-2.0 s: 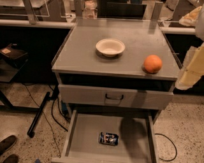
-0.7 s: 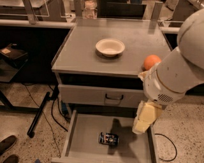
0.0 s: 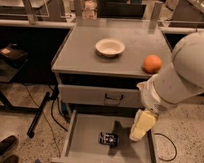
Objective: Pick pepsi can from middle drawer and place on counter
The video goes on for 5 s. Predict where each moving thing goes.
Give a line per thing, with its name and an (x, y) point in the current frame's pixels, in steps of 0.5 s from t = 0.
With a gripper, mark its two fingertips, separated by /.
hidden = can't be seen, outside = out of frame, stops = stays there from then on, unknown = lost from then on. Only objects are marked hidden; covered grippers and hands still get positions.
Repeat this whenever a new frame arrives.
robot gripper: (134, 138)/(138, 86) (130, 145)/(136, 99) (126, 149)/(134, 107) (122, 152)/(130, 113) (115, 150)/(125, 116) (111, 148)/(122, 118) (109, 150)/(122, 120) (107, 149)/(120, 123) (105, 149)/(119, 124) (104, 150)/(117, 126) (103, 150)/(116, 127)

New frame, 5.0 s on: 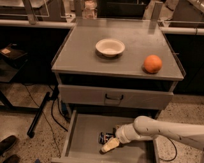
blue pepsi can: (109, 139) (109, 139) (109, 139) (108, 141) (107, 141) (107, 141) (107, 141) (109, 139) (110, 136) (107, 133) (102, 127)
robot gripper: (103, 150)/(116, 127) (103, 149)/(115, 128) (102, 149)/(113, 129) (104, 144)/(108, 134) (104, 142)/(108, 134) (104, 142)/(108, 134) (105, 141)/(108, 133) (105, 140)/(109, 131) (106, 137)/(109, 128) (103, 134)/(107, 124) (97, 128)/(101, 117)

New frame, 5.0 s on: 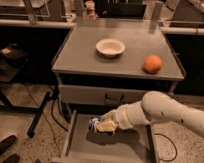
blue pepsi can: (102, 127) (97, 119) (95, 114) (95, 110) (96, 97) (96, 87) (96, 87) (92, 70) (90, 64) (84, 59) (78, 55)
robot gripper: (97, 128)/(101, 117) (92, 120)/(95, 110) (90, 115)/(93, 105) (91, 111)/(94, 101) (90, 97)/(94, 88) (90, 87)/(93, 77) (90, 87)/(94, 77) (86, 69)/(90, 60) (83, 64)/(86, 54) (77, 58)/(80, 50) (71, 53)/(74, 46)

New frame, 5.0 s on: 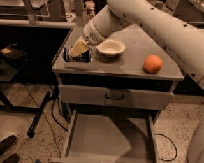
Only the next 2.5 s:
blue pepsi can: (78, 55) (73, 55) (69, 57) stops
robot gripper: (71, 53)/(74, 46) (66, 54)/(69, 47) (63, 50)/(65, 45) stops

